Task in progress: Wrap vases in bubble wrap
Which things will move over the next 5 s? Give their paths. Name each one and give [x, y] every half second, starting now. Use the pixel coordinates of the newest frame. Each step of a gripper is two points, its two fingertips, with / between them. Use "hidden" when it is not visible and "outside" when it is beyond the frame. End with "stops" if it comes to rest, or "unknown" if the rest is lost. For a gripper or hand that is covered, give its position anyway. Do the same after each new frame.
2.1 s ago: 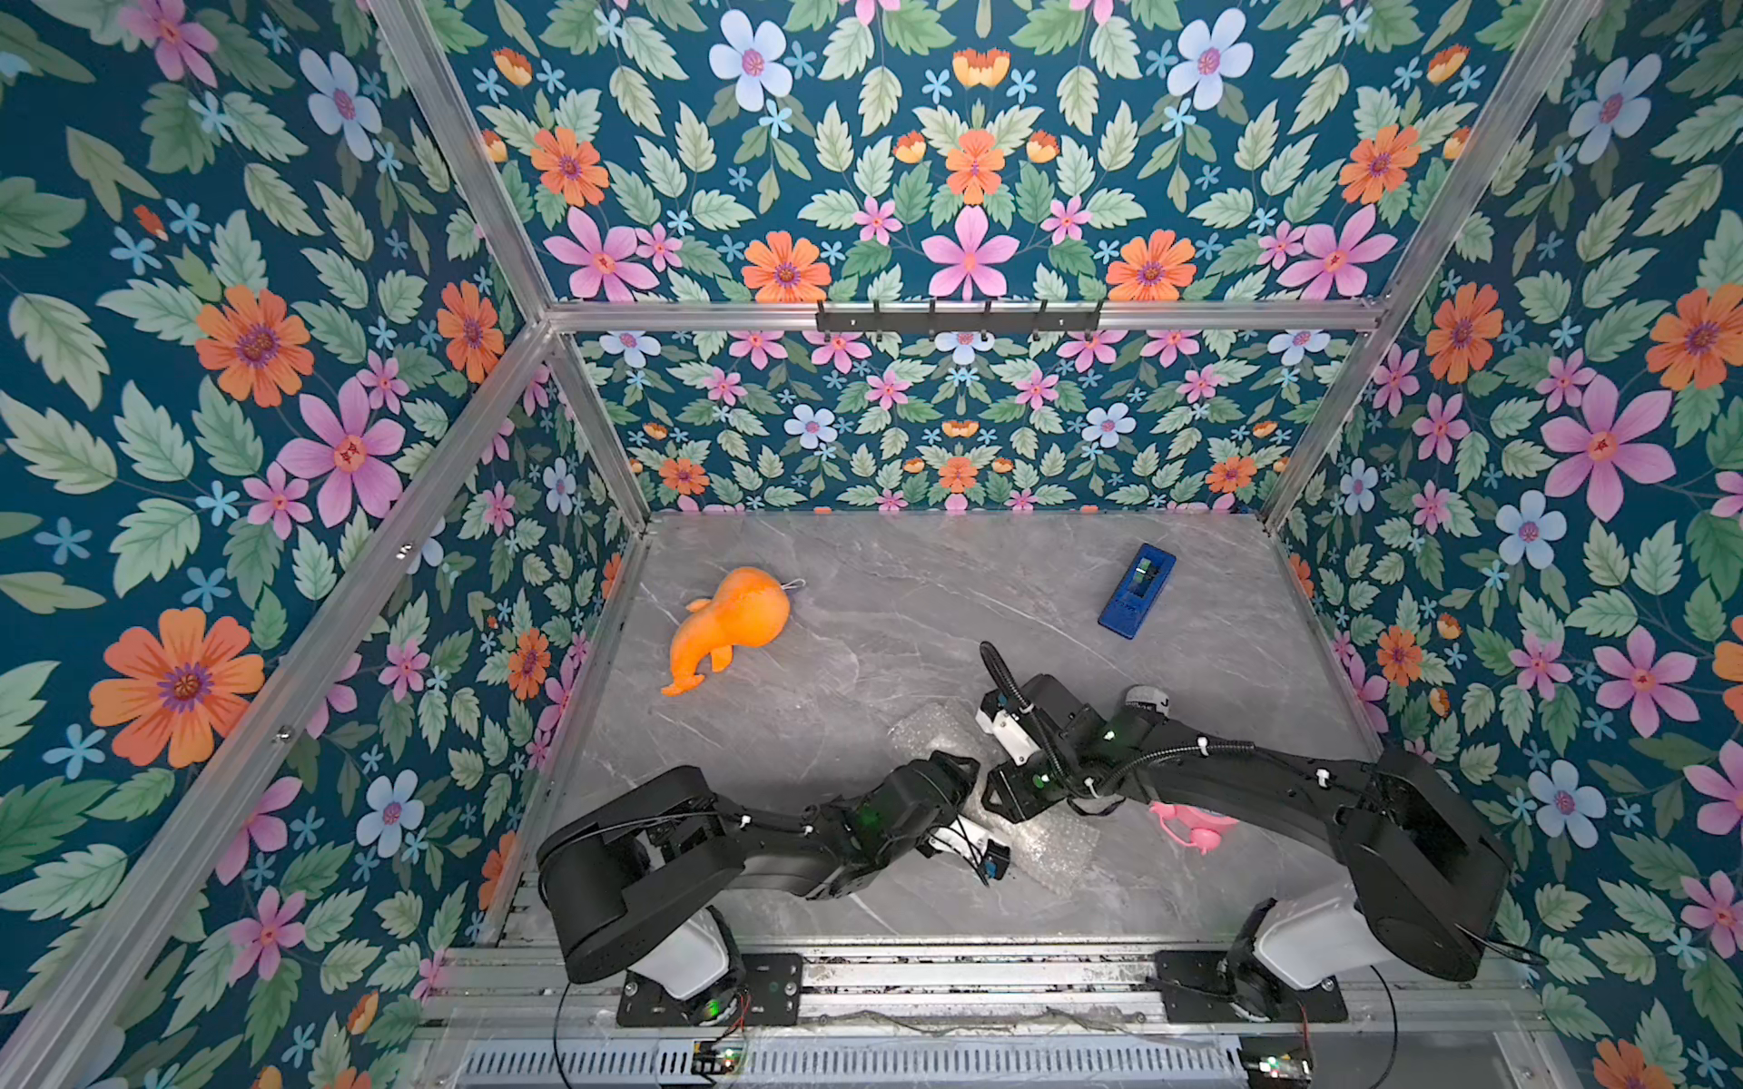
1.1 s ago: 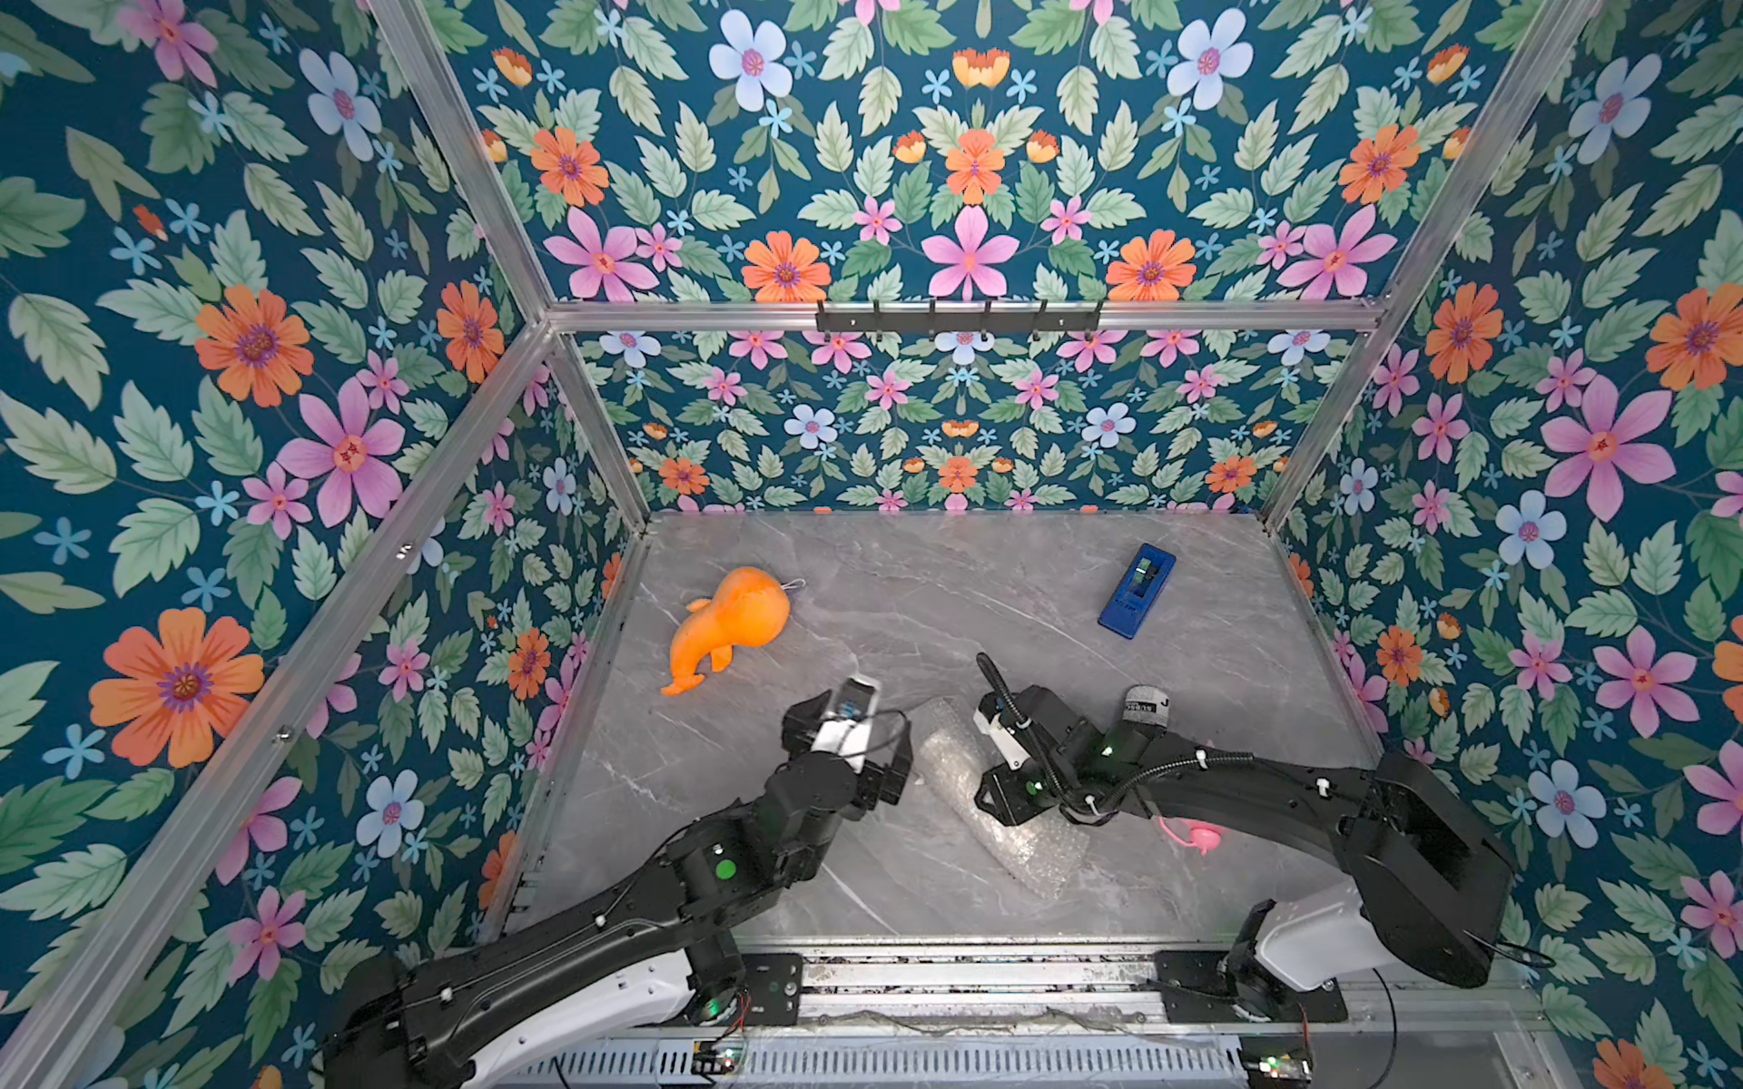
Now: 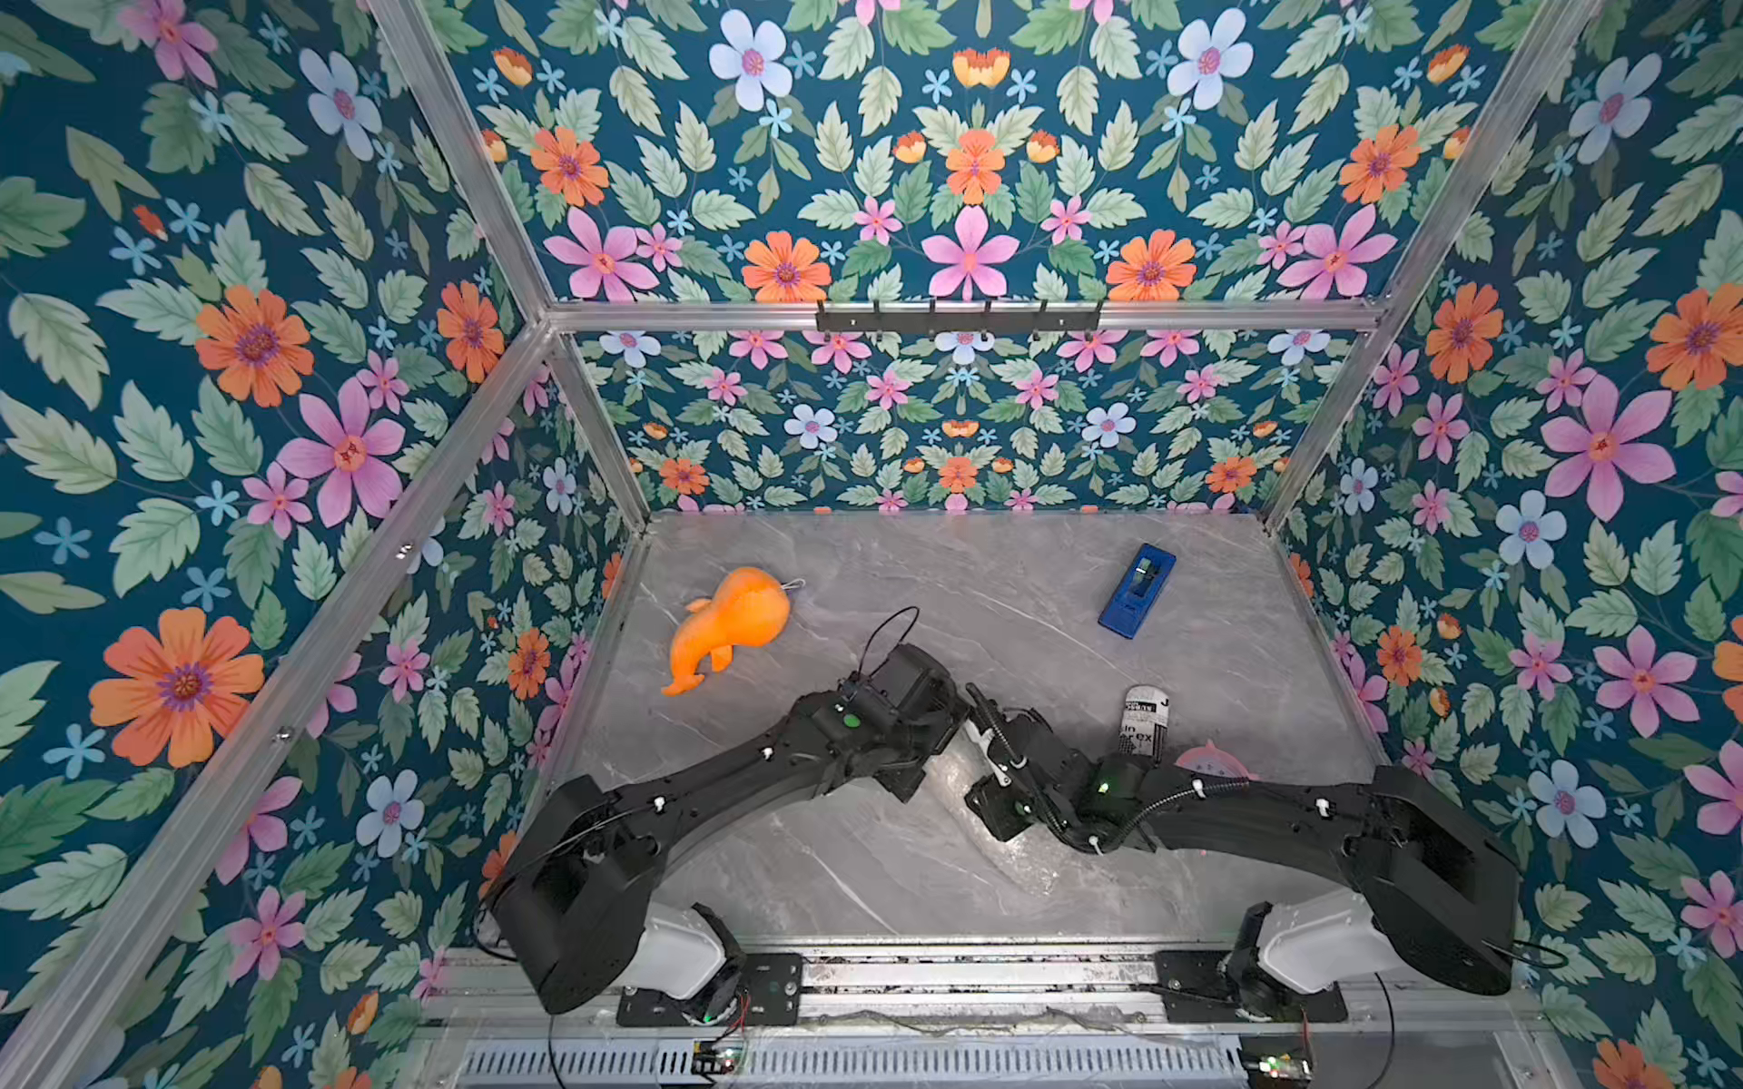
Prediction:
robot's left gripper: [924, 770]/[965, 712] [916, 783]/[956, 725] [922, 788]/[964, 733] [928, 789]/[970, 734] [938, 797]/[970, 754] [941, 788]/[964, 760] [932, 765]/[963, 738] [938, 744]/[973, 725] stops
robot's right gripper: [977, 808]/[1001, 794] [976, 809]/[1000, 794] [974, 811]/[998, 795] [971, 810]/[996, 794] [970, 810]/[995, 794] [973, 812]/[998, 795] [996, 841]/[1042, 812] [1061, 789]/[1091, 790] [1031, 775]/[1045, 776] [995, 767]/[1003, 767] [985, 766]/[992, 766]

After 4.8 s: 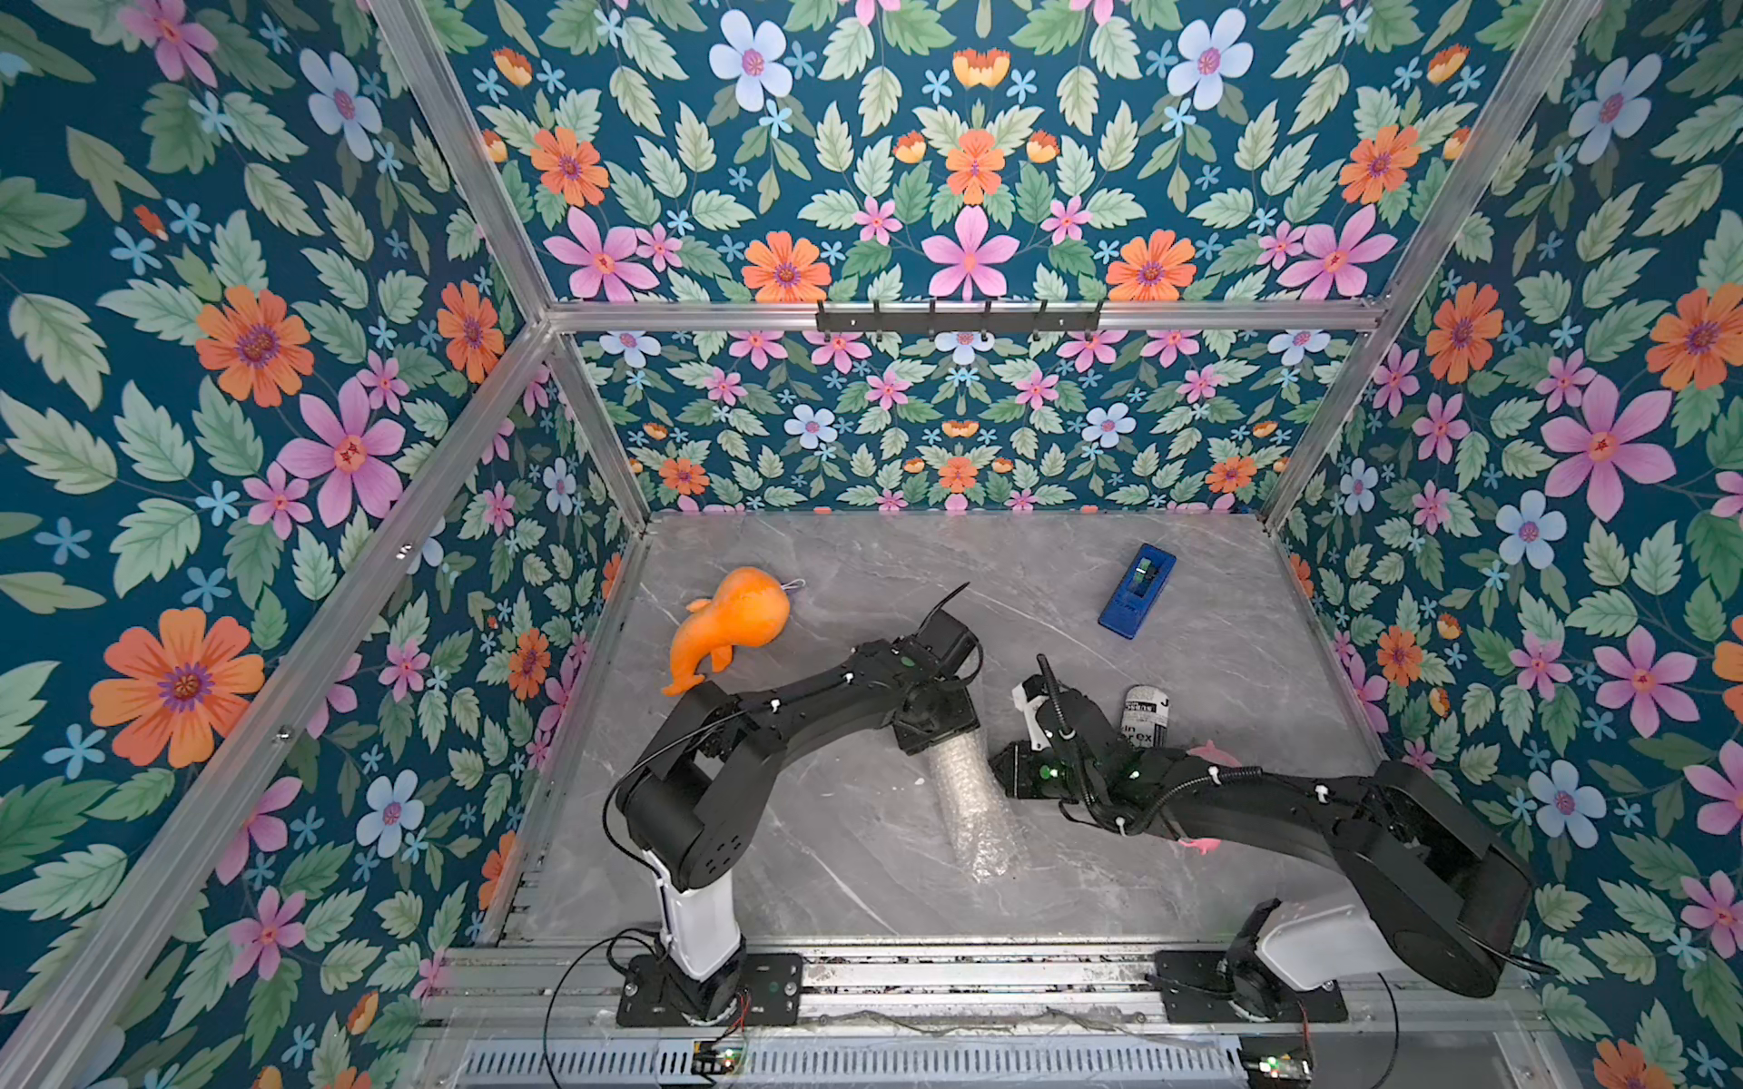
robot's right gripper: [986, 767]/[993, 767] [985, 766]/[992, 766] [981, 766]/[987, 766] [980, 765]/[986, 765] [980, 765]/[985, 765] [983, 764]/[995, 764] [1005, 733]/[1027, 734] [1128, 627]/[1149, 643] [1141, 580]/[1154, 594] [1131, 585]/[1140, 596] [1122, 584]/[1127, 591]

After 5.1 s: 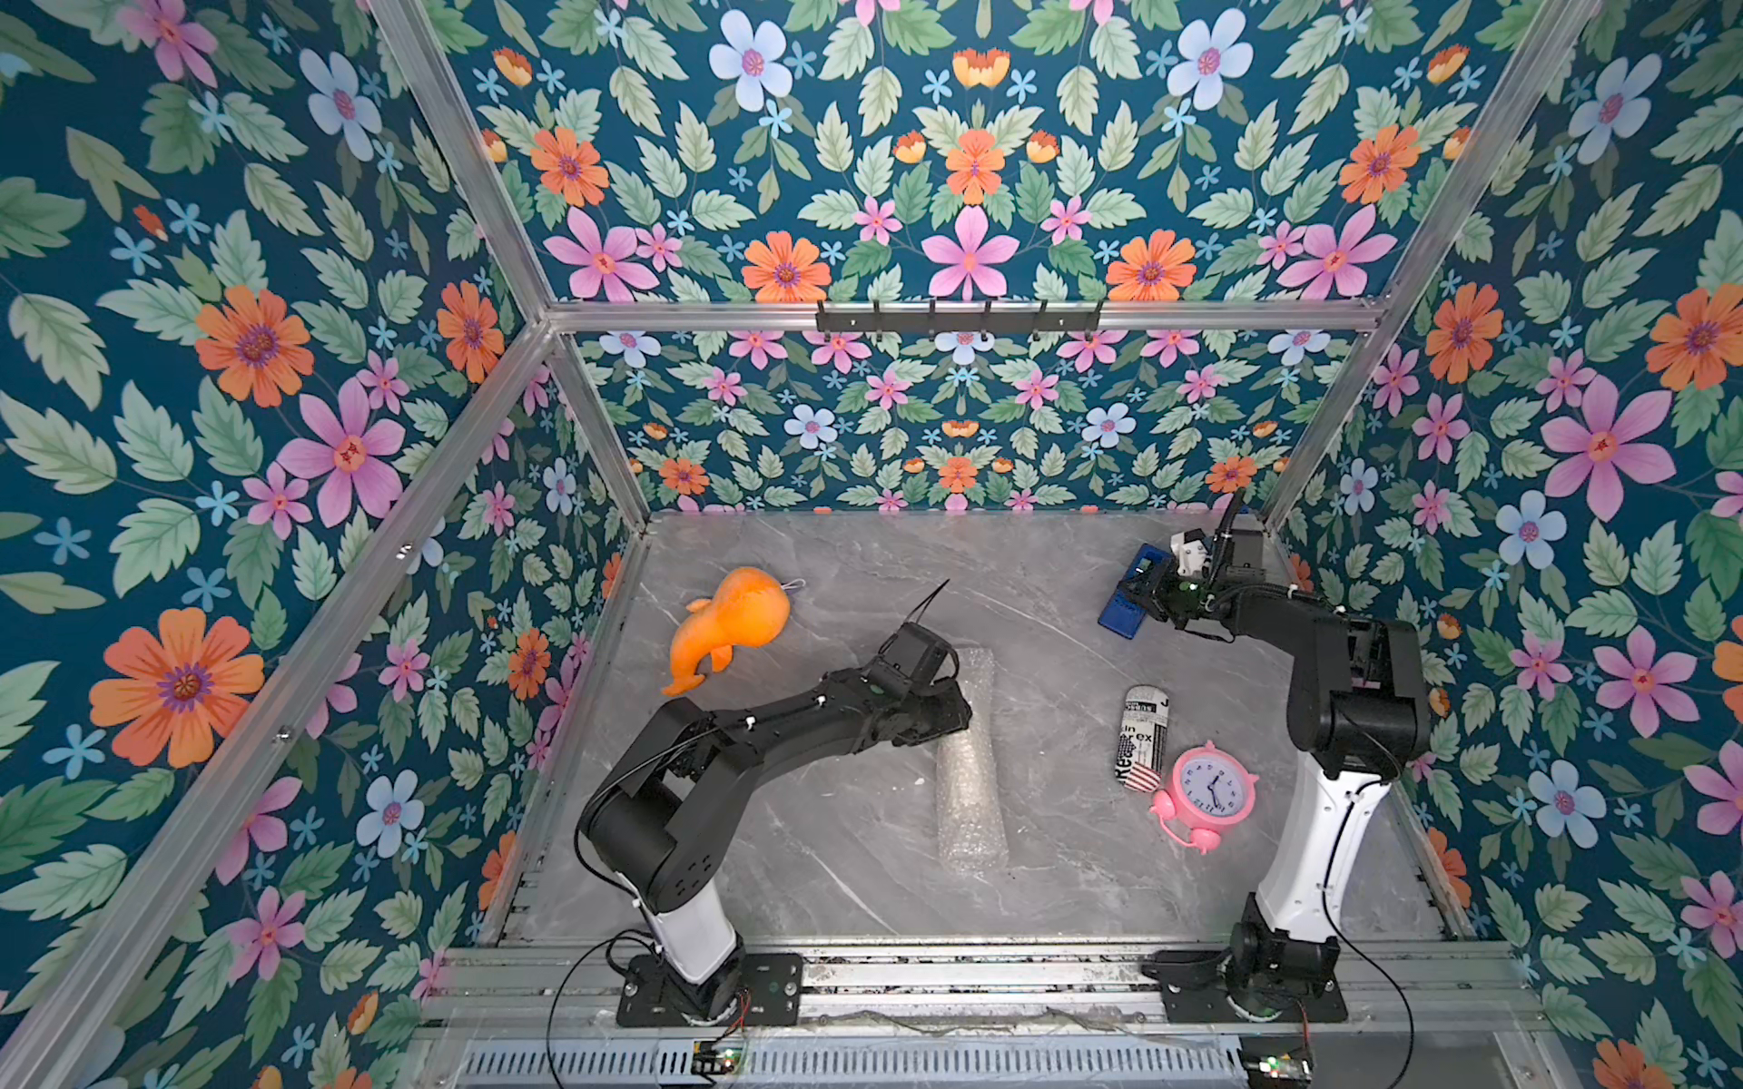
piece of clear tape: hidden hidden hidden [1122, 607] [1110, 626] [1107, 640] [1083, 661] [1045, 687] [1023, 719] [1014, 756] [1005, 798]
robot's right gripper: [1122, 584]/[1126, 590] [1126, 587]/[1126, 587] [1123, 590]/[1123, 590] [1114, 607]/[1115, 608] [1106, 622]/[1106, 622] [1112, 634]/[1113, 634] [1113, 643]/[1114, 643] [1069, 639]/[1069, 639] [1001, 713]/[1001, 714] [1008, 764]/[1008, 764] [1010, 799]/[1010, 798]

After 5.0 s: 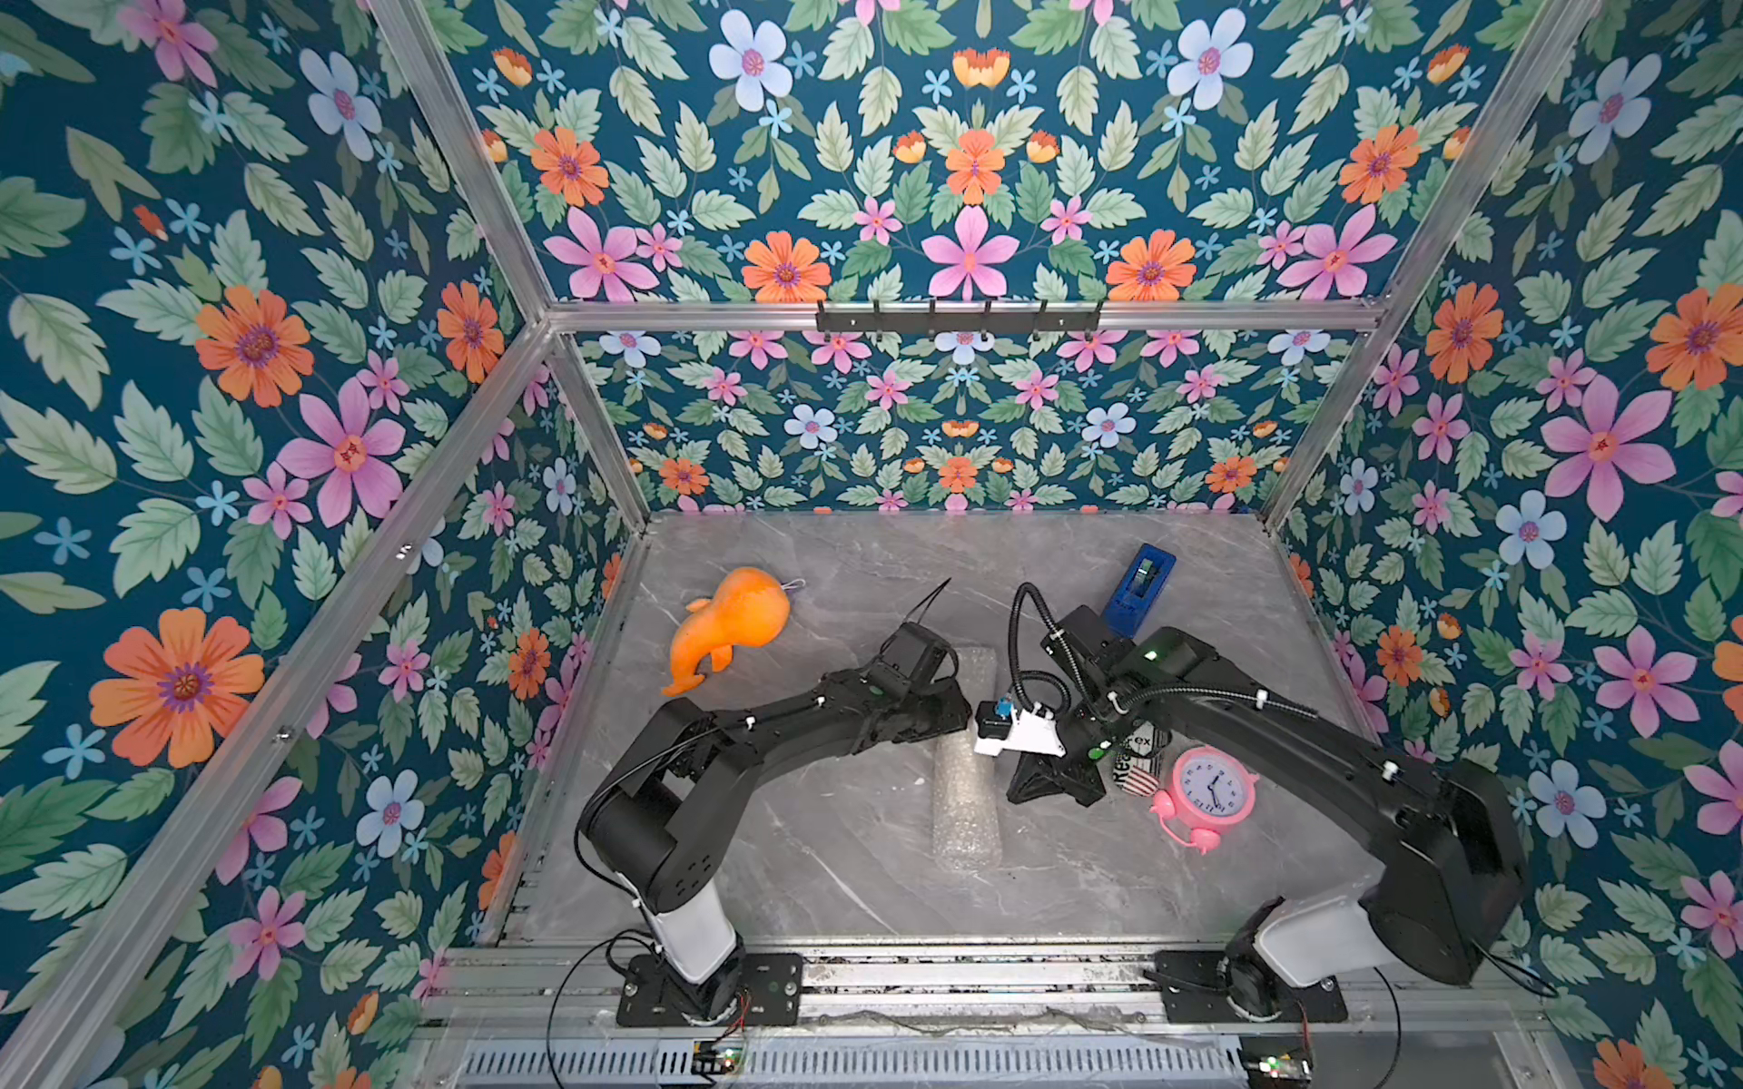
piece of clear tape: [1005, 798] [986, 809] [983, 784] [980, 772] [978, 764] [980, 743] [959, 718] [950, 712] [959, 708] [971, 702] [996, 682]
robot's right gripper: [1010, 799]/[1010, 798] [990, 809]/[990, 808] [988, 785]/[988, 784] [983, 770]/[983, 770] [979, 766]/[979, 766] [984, 742]/[984, 741] [957, 717]/[957, 717] [956, 702]/[957, 702] [960, 705]/[960, 705] [974, 697]/[974, 697] [999, 668]/[1000, 668]

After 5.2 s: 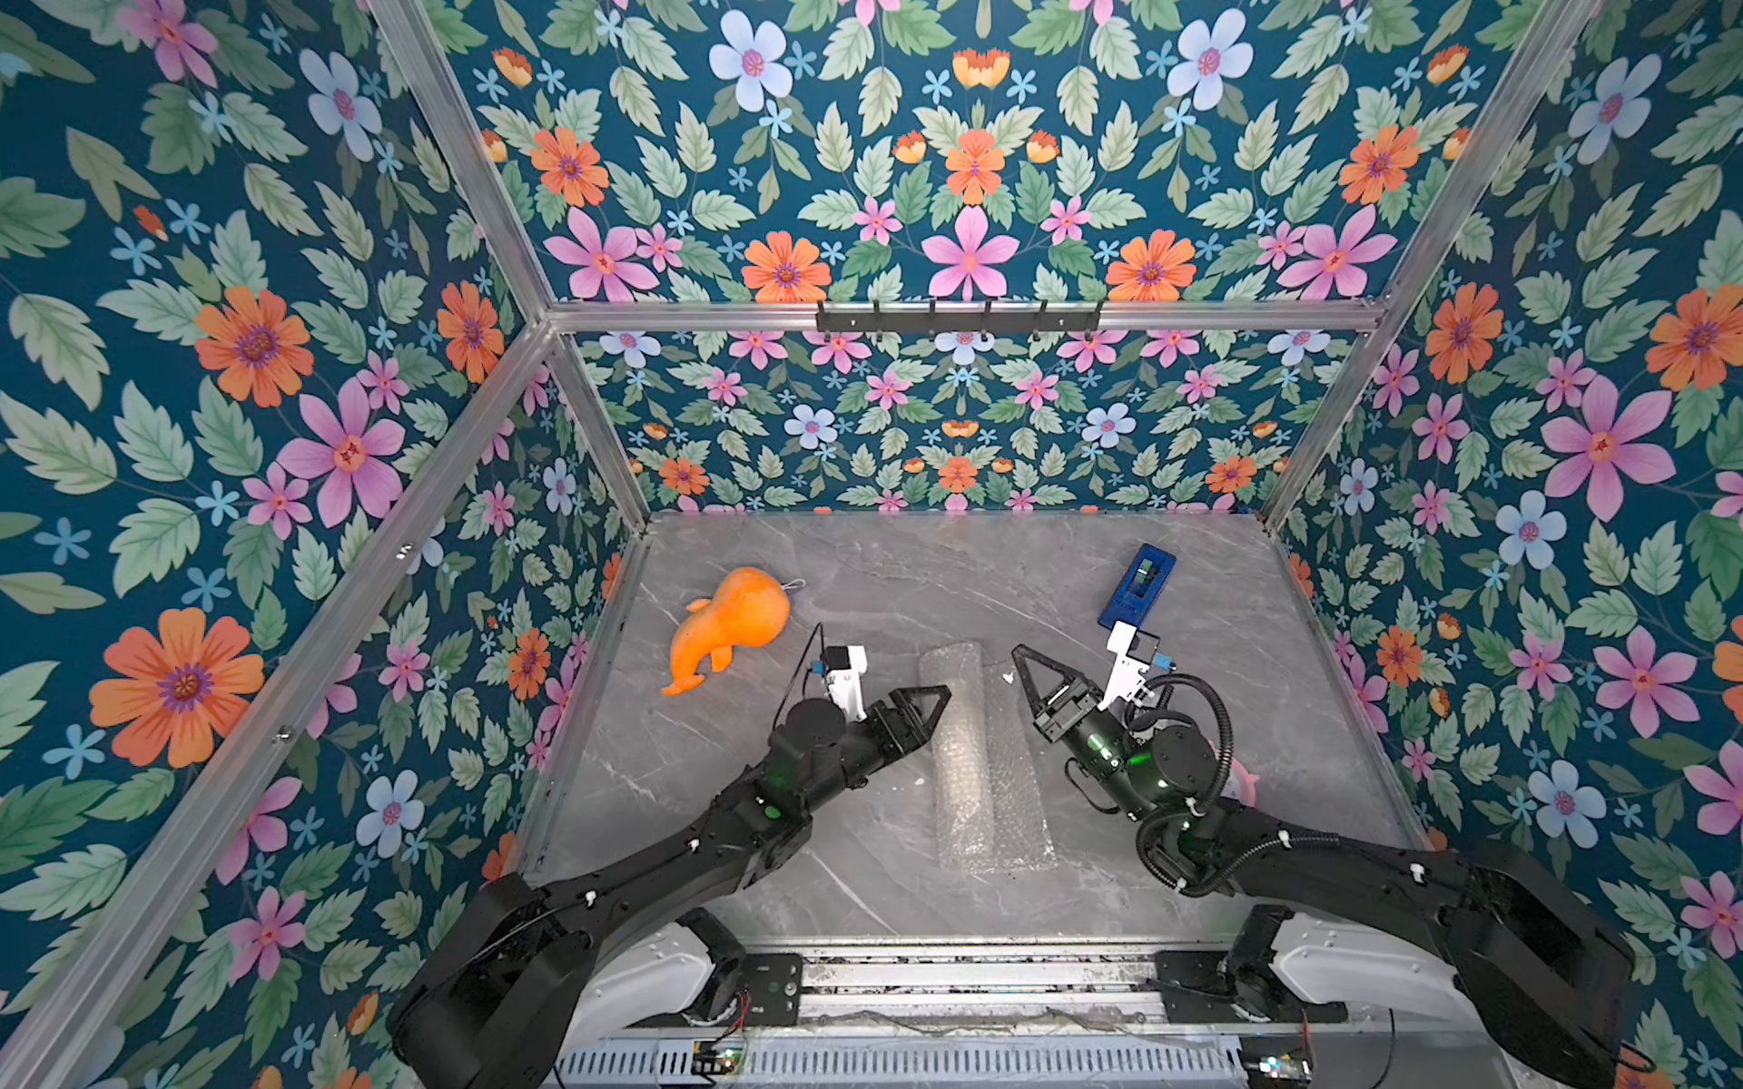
robot's left gripper: [918, 706]/[946, 688] [963, 648]/[967, 646] [990, 646]/[996, 646] [1002, 644]/[1006, 645] [1008, 637]/[1010, 637] [1012, 642]/[1012, 642] [1005, 646]/[1005, 646] [1005, 659]/[1006, 659] [993, 678]/[994, 678] stops
robot's right gripper: [1016, 649]/[1017, 649] [1019, 632]/[1019, 632] [1019, 624]/[1019, 624] [1021, 622]/[1021, 622] [1017, 624]/[1017, 624] [1022, 623]/[1022, 624] [1083, 640]/[1109, 653] [1092, 770]/[1102, 774] [1055, 769]/[1057, 770] [1004, 745]/[1004, 745] [975, 740]/[976, 740]

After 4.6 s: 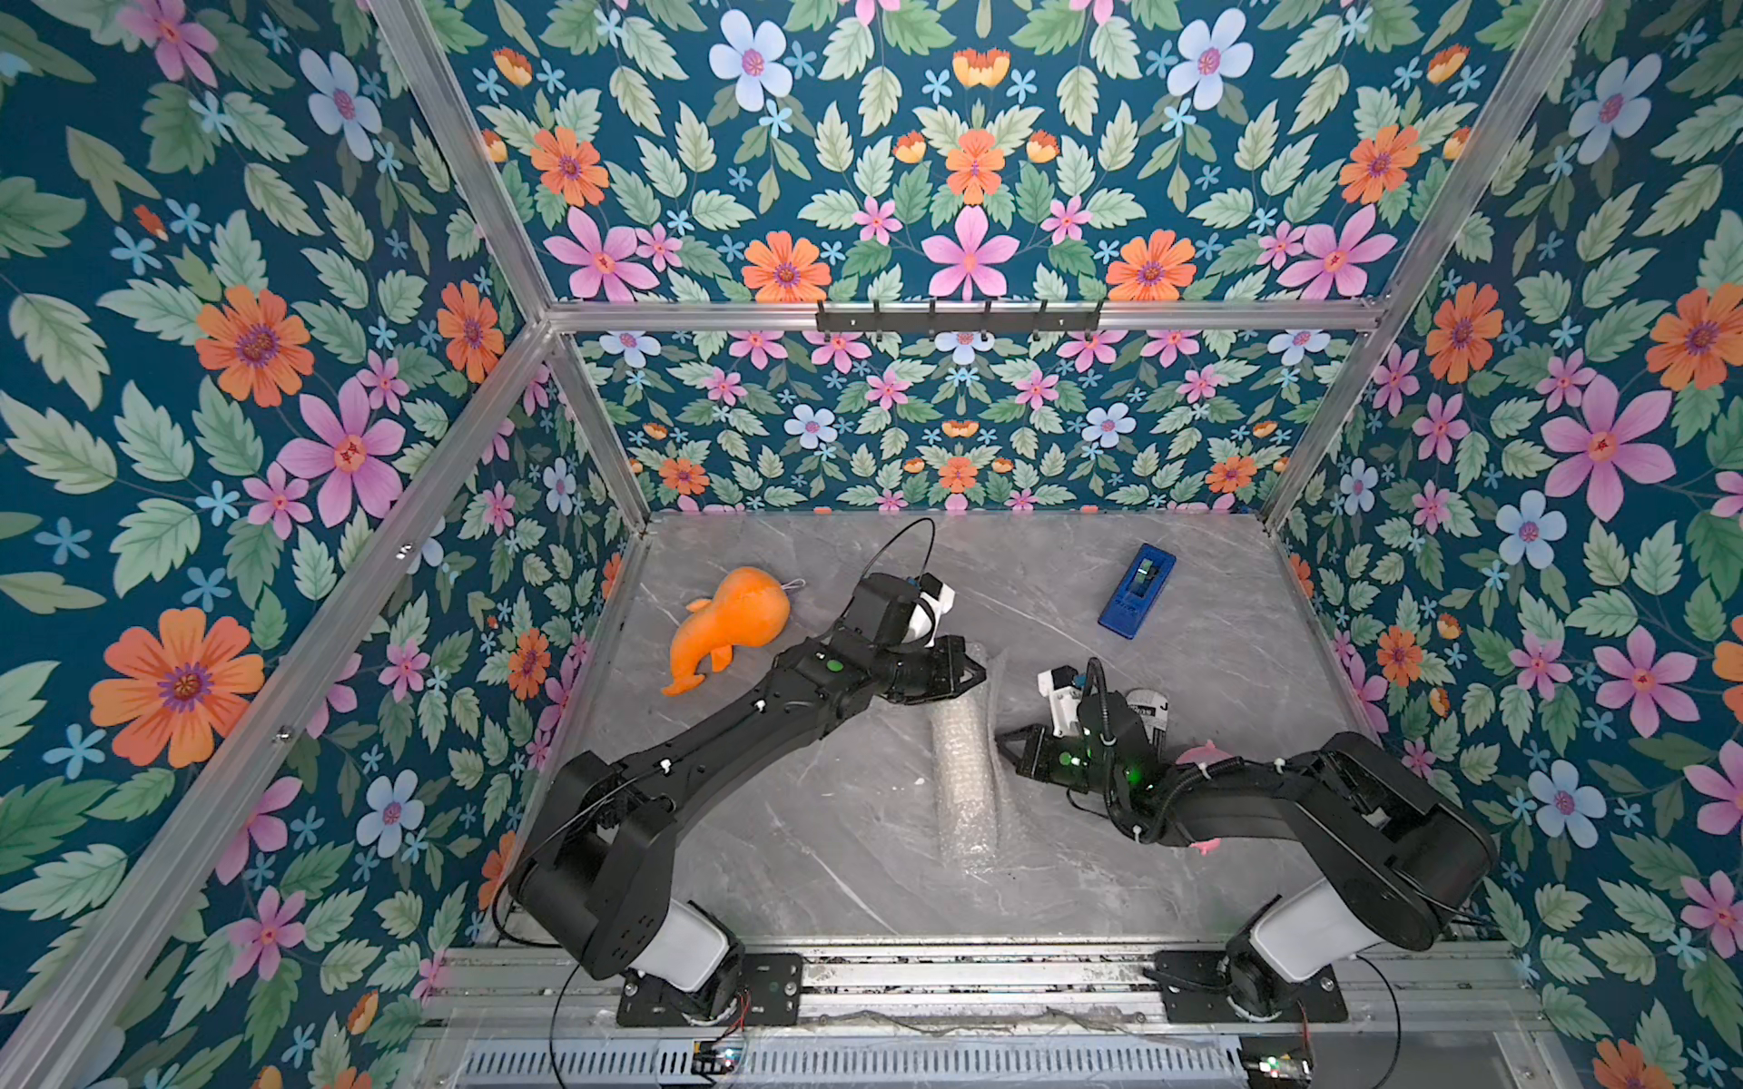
piece of clear tape: [986, 678] [990, 682] [985, 696] [968, 708] [959, 713] stops
robot's left gripper: [985, 673]/[987, 673] [990, 674]/[992, 674] [991, 690]/[992, 690] [968, 703]/[969, 703] [955, 709]/[956, 709] [947, 714]/[949, 714] [946, 715]/[947, 715] [943, 714]/[945, 714] [943, 712]/[944, 712] [919, 709]/[945, 710] [870, 639]/[935, 650]
robot's right gripper: [994, 741]/[994, 741] [973, 739]/[974, 739] [971, 738]/[972, 738] [972, 736]/[972, 736] [970, 735]/[970, 735] [970, 724]/[971, 724] [964, 703]/[965, 703] [961, 706]/[962, 706] [964, 708]/[965, 708] [963, 698]/[964, 699] [1024, 661]/[1041, 658]

